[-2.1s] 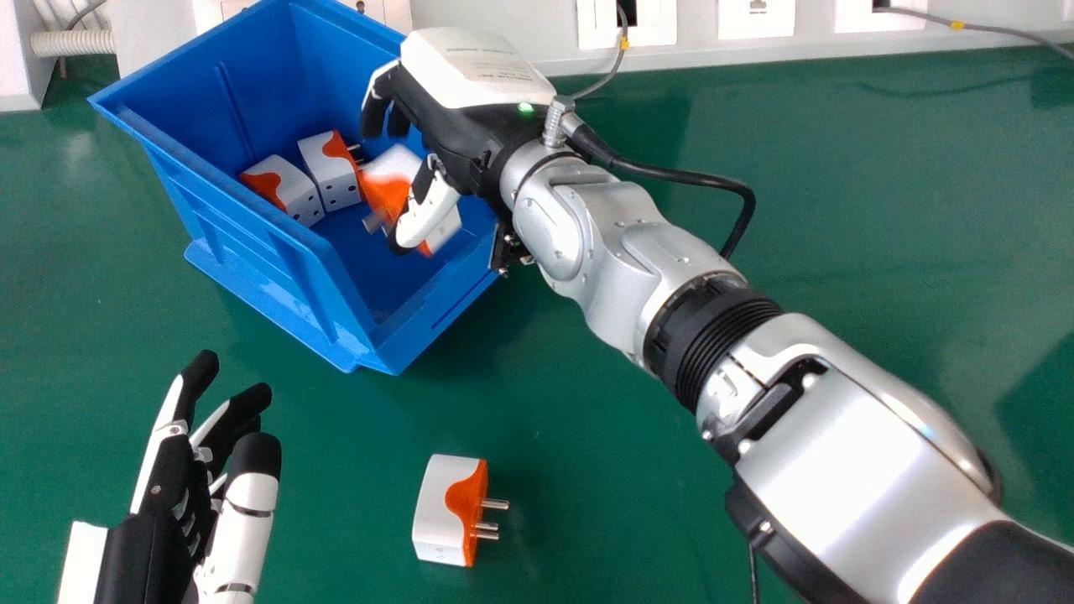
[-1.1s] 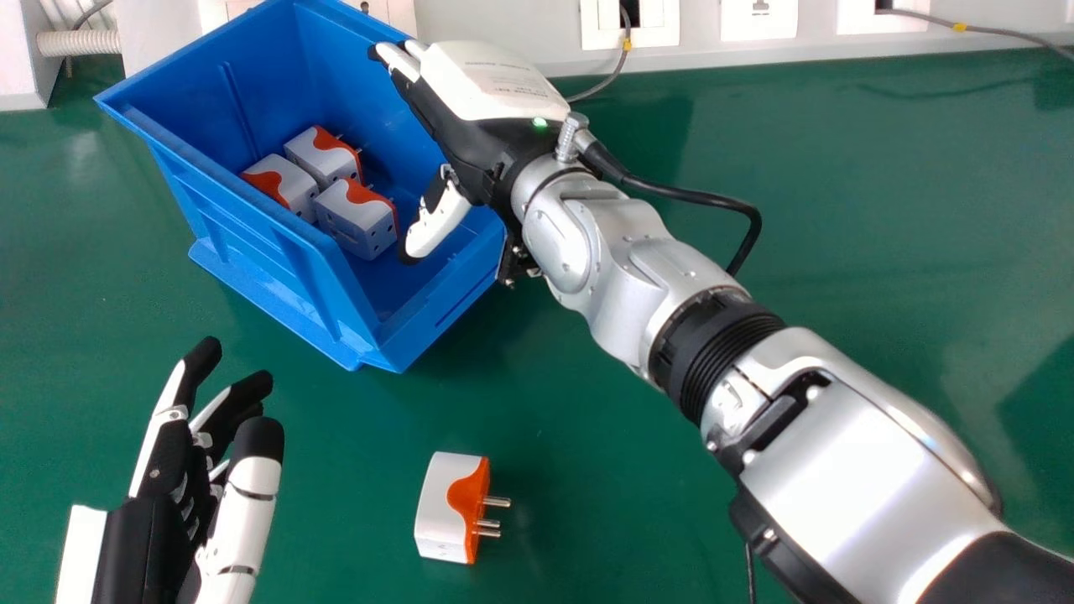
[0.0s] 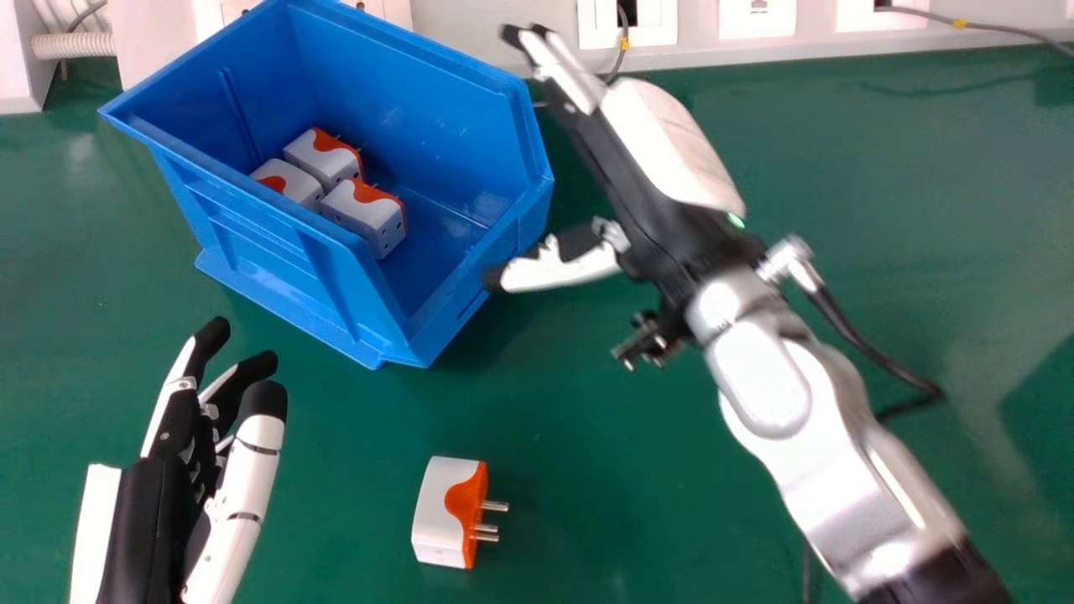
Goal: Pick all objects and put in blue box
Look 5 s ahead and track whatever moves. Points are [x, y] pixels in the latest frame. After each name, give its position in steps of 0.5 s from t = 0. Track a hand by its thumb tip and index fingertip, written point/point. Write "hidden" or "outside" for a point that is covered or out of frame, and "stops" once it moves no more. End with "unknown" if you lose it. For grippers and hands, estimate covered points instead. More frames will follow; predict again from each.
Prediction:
left robot hand: [265, 391]/[218, 325] [254, 391]/[206, 327] [246, 386]/[198, 321] [241, 383]/[193, 317] [236, 382]/[188, 316] [234, 376]/[187, 313] [230, 370]/[183, 308] [227, 365]/[182, 304] stops
right robot hand: [492, 280]/[507, 32] [548, 400]/[595, 133] [565, 534]/[615, 271] [553, 591]/[563, 353] [530, 602]/[497, 396] [479, 602]/[455, 400] [437, 602]/[434, 401] [439, 602]/[417, 415] [442, 602]/[407, 426] [445, 602]/[404, 435] [439, 602]/[401, 435]

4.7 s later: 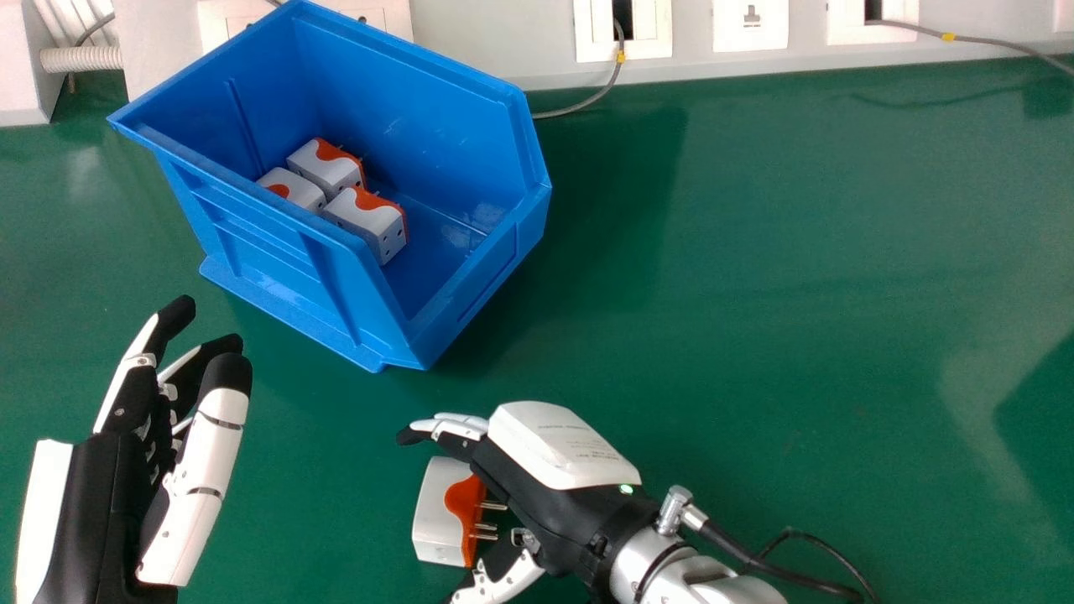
white and orange plug adapter: [453, 512] [453, 512] [453, 512] [453, 512] [454, 512] [456, 513] [456, 511] [456, 507] [476, 450] [508, 385] [540, 319]
left robot hand: [230, 362]/[185, 305] [231, 360]/[183, 301] [233, 355]/[185, 296] [234, 352]/[187, 292] [233, 350]/[186, 291] [230, 348]/[183, 289] [227, 347]/[180, 289] [225, 347]/[178, 289] [229, 343]/[182, 285] stops
right robot hand: [446, 602]/[403, 438] [434, 601]/[400, 432] [431, 596]/[399, 439] [430, 584]/[398, 449] [430, 574]/[400, 463] [436, 582]/[410, 480] [435, 586]/[417, 486] [430, 586]/[421, 485] [441, 528]/[441, 424] [465, 460]/[474, 350] [488, 393]/[507, 277]

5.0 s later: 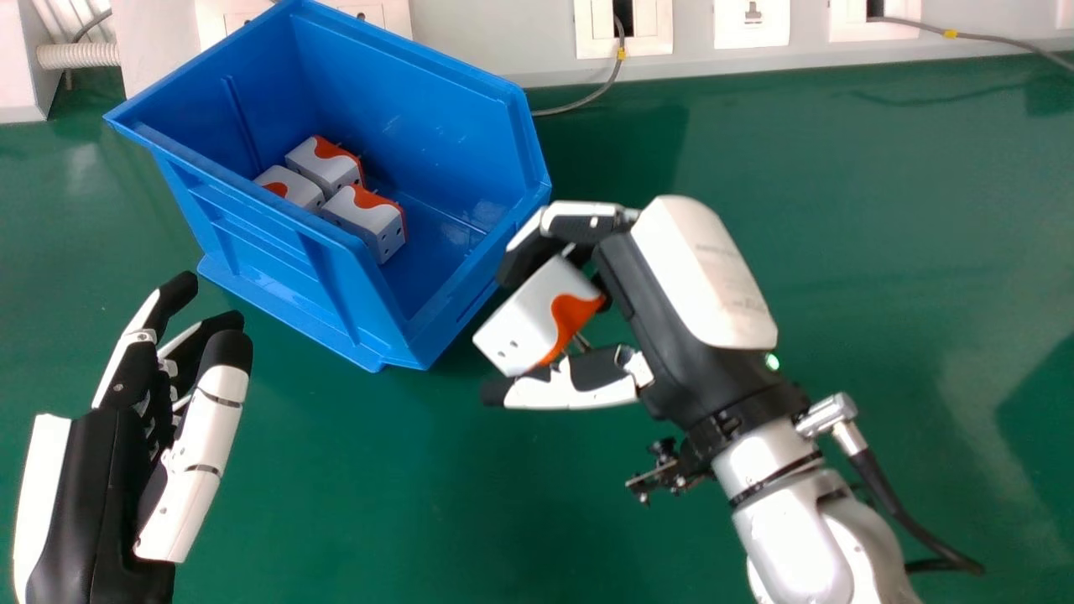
white and orange plug adapter: [540, 319] [547, 213] [488, 124] [454, 122] [419, 121] [384, 119] [379, 136] [382, 173] [397, 239] [401, 257] [401, 257]
left robot hand: [230, 339]/[186, 282] [238, 347]/[195, 289] [240, 352]/[196, 292] [250, 365]/[204, 301] [260, 377]/[212, 311] [270, 389]/[220, 320] [278, 388]/[228, 317] [281, 385]/[233, 313] [279, 379]/[233, 307] [282, 368]/[238, 298] [282, 362]/[237, 299]
right robot hand: [488, 393]/[507, 277] [492, 289]/[513, 173] [436, 200]/[456, 89] [412, 199]/[422, 91] [387, 199]/[387, 93] [362, 198]/[352, 96] [357, 212]/[347, 109] [363, 218]/[346, 97] [387, 213]/[351, 47] [392, 199]/[353, 15] [378, 163]/[388, 0]

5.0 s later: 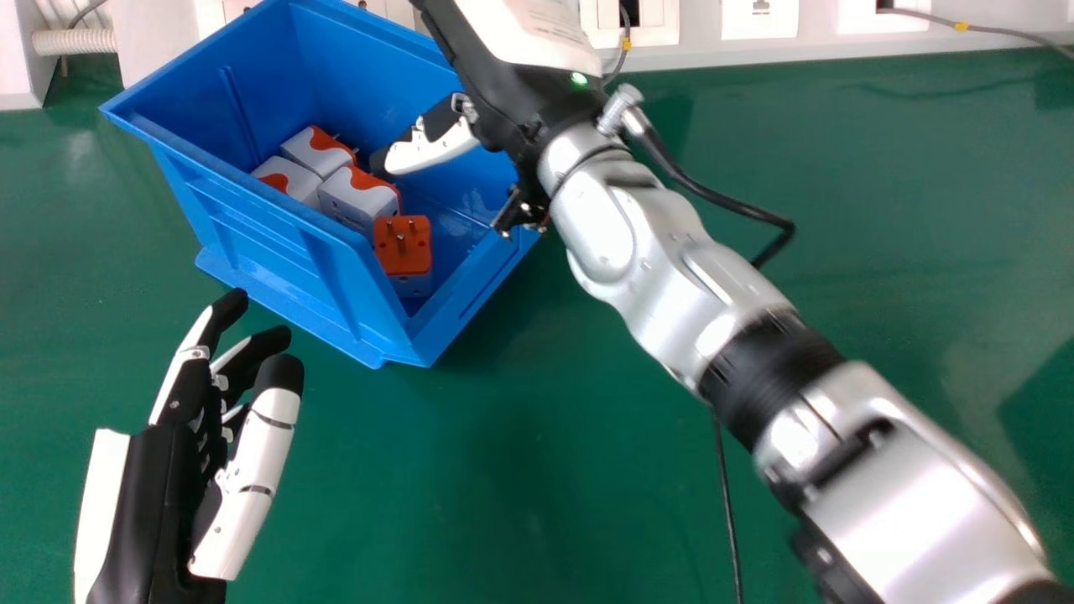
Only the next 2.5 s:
left robot hand: [282, 362]/[237, 299] [277, 371]/[228, 305] [250, 366]/[205, 302] [206, 366]/[177, 305] [162, 366]/[150, 308] [127, 366]/[127, 310]
right robot hand: [378, 163]/[388, 0] [502, 221]/[554, 0] [710, 305]/[861, 122] [788, 317]/[881, 181] [866, 328]/[902, 240] [928, 337]/[918, 287]

